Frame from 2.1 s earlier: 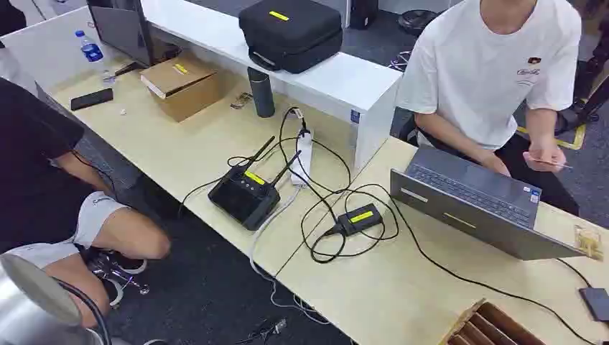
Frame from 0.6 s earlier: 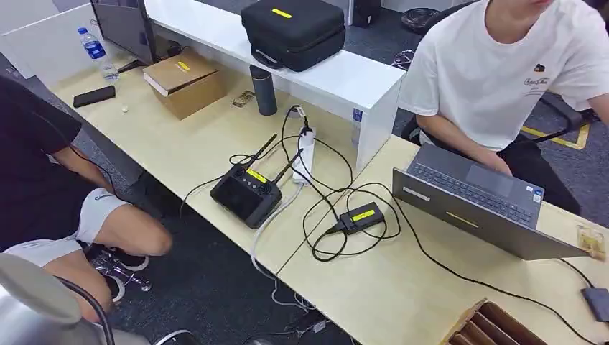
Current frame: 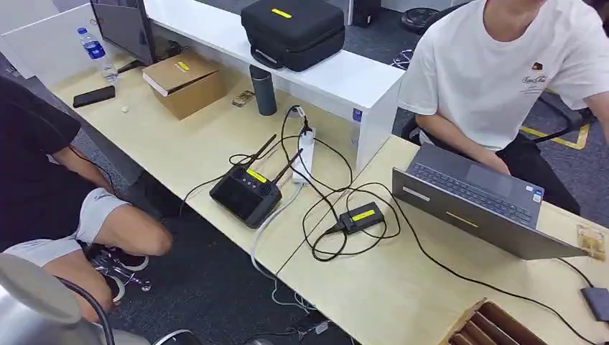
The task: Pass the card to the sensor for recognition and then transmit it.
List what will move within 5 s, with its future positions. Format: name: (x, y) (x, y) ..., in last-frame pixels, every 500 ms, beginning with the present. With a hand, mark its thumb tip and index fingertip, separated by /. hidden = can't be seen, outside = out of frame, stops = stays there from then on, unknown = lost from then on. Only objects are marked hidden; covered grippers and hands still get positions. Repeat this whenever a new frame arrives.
right hand of person in white: outside (539, 161)/(529, 172) (509, 161)/(508, 170) (492, 162)/(496, 170) (490, 156)/(485, 164) (490, 159)/(487, 166) (494, 163)/(495, 171) (497, 164)/(498, 172) (498, 164)/(499, 173) (517, 172)/(522, 182) (547, 173)/(555, 181)
left hand of person in white: (502, 165)/(509, 176) (522, 170)/(526, 179) (508, 164)/(508, 173) (498, 160)/(497, 170) (497, 152)/(496, 161) (497, 154)/(495, 164) (501, 159)/(498, 171) (505, 162)/(502, 173) (507, 162)/(505, 173) (514, 166)/(513, 177) (514, 166)/(515, 177)

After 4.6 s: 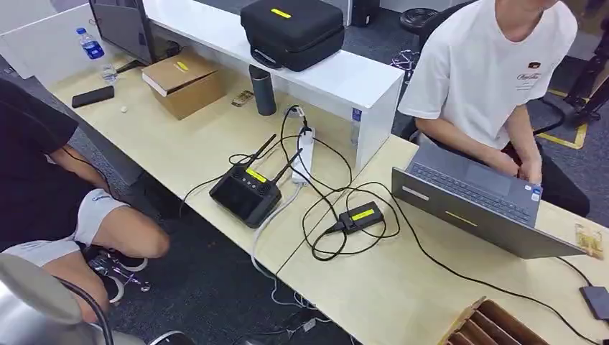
shiny gold card: hidden hidden (603, 180) (598, 193) (592, 220) (592, 236) (591, 238) (591, 241) stops
white handheld controller: hidden hidden (31, 175) (18, 174) hidden hidden hidden hidden hidden hidden hidden
right hand of person in white: (521, 173)/(528, 184) (553, 172)/(561, 180) (585, 171)/(595, 177) (591, 177)/(606, 184) (583, 202)/(598, 211) (574, 225)/(588, 235) (578, 231)/(589, 241) (580, 237)/(591, 248) (583, 240)/(594, 255) (576, 255)/(590, 274) (537, 318)/(556, 342)
hand of person in black: outside outside (50, 175)/(45, 196) (35, 175)/(34, 194) outside outside outside outside outside outside outside

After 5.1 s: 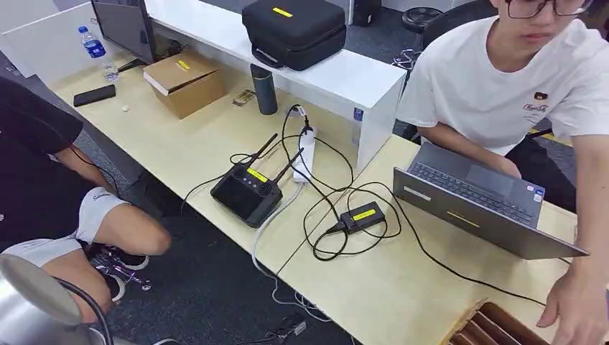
cardboard box with dividers: (495, 338) (508, 328) stops
right hand of person in white: (539, 324)/(556, 344) (543, 305)/(559, 323) (590, 247)/(587, 259) (541, 201)/(554, 215) (513, 174)/(534, 189) stops
left hand of person in white: (514, 169)/(520, 179) (512, 168)/(518, 178) (512, 168)/(518, 178) (507, 163)/(511, 175) stops

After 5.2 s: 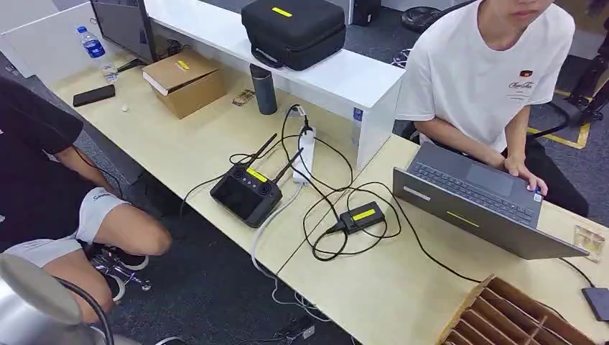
right hand of person in white: (514, 174)/(534, 189) (531, 170)/(546, 185) (575, 159)/(578, 175) outside (599, 316)/(607, 329) outside outside outside (576, 228)/(597, 248) (575, 232)/(595, 255) (575, 237)/(595, 260)

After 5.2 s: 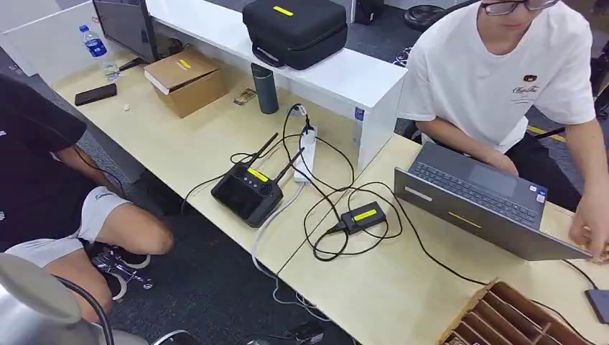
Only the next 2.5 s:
right hand of person in white: (577, 239)/(596, 259) (554, 215)/(567, 233) (540, 198)/(545, 215) (540, 198)/(545, 215) (558, 191)/(560, 212) (585, 180)/(582, 206)

